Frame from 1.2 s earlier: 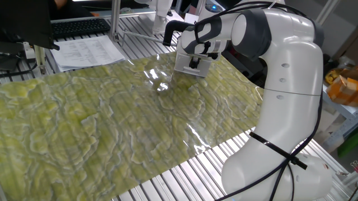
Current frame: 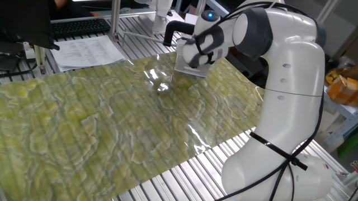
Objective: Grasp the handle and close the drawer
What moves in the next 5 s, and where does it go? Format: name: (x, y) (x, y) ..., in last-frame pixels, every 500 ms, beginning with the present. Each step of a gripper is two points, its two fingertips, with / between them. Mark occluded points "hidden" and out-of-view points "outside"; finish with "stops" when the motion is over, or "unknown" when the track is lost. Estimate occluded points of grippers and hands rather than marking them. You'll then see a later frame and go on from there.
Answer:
gripper: (195, 66)/(191, 65) (195, 67)/(192, 66) (195, 67)/(192, 66) (195, 67)/(192, 66) (195, 67)/(192, 66) (201, 67)/(185, 61) (199, 69)/(184, 63) (198, 71)/(183, 64) (199, 71)/(183, 64) (199, 70)/(184, 64) (203, 70)/(186, 65)

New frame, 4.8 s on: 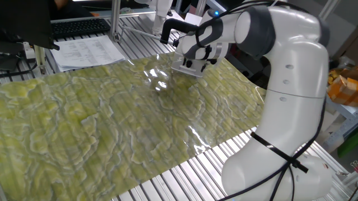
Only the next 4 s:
gripper: (201, 70)/(185, 65) (204, 72)/(187, 67) (205, 77)/(187, 73) (207, 78)/(190, 74) (209, 81)/(191, 77) (209, 80)/(191, 77) (208, 79)/(189, 77) (204, 78)/(186, 78) (204, 77)/(186, 78)

